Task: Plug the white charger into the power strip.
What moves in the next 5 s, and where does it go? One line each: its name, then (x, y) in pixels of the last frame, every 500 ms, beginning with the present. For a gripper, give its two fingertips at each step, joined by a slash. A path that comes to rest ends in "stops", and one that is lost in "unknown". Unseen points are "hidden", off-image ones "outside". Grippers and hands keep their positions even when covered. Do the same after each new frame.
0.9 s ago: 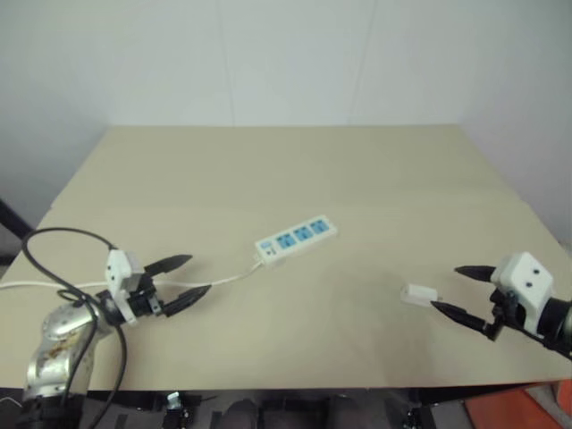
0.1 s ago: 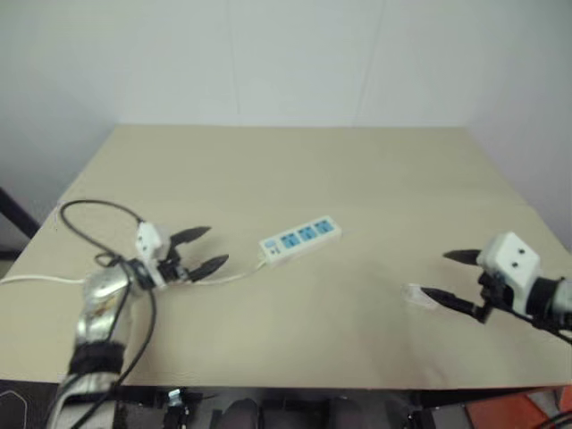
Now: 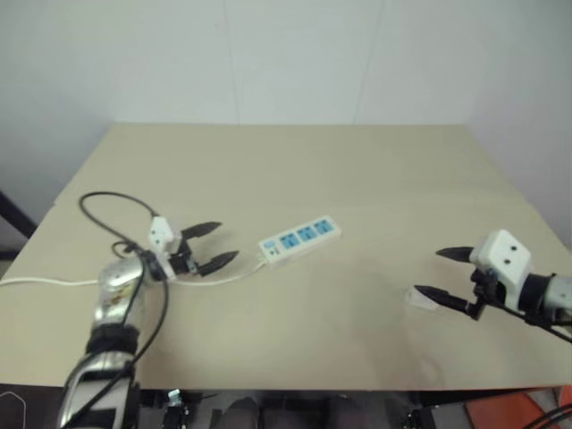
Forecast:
white power strip with blue sockets: (300, 240) (300, 240) (303, 247) (305, 254) (306, 264) (305, 276) (305, 279) (305, 285) (301, 293) (302, 296) (303, 299)
white charger: (422, 297) (422, 297) (422, 297) (422, 297) (422, 297) (422, 297) (422, 297) (419, 289) (391, 270) (346, 267) (301, 263)
left gripper: (223, 223)/(240, 251) (257, 239)/(268, 266) (263, 243)/(274, 270) (269, 247)/(279, 274) (271, 253)/(280, 281) (268, 263)/(276, 292) (268, 267)/(275, 297) (267, 271)/(275, 302) (265, 275)/(270, 308) (266, 279)/(271, 312) (267, 282)/(271, 317)
right gripper: (435, 253)/(414, 286) (432, 248)/(408, 282) (432, 246)/(410, 281) (433, 244)/(413, 280) (433, 251)/(418, 289) (417, 271)/(409, 304) (413, 277)/(407, 307) (410, 279)/(405, 293) (388, 262)/(381, 274) (342, 255)/(335, 269) (297, 249)/(290, 263)

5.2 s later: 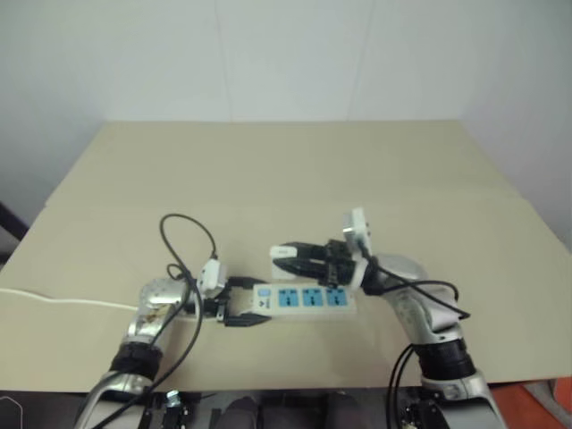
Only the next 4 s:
white charger: (283, 262) (277, 275) (283, 275) (285, 277) (287, 280) (288, 283) stops
left gripper: (267, 283)/(272, 318) (267, 283)/(272, 318) (267, 283)/(272, 318) (268, 283)/(272, 317) (268, 283)/(273, 317) (267, 283)/(272, 317) (267, 283)/(272, 317) (265, 278)/(268, 314) (251, 257)/(252, 299)
right gripper: (279, 246)/(272, 261) (272, 262)/(266, 277) (278, 262)/(273, 276) (280, 264)/(275, 278) (282, 266)/(277, 282) (283, 269)/(279, 286) (285, 268)/(280, 288) (297, 263)/(293, 299) (321, 269)/(317, 306)

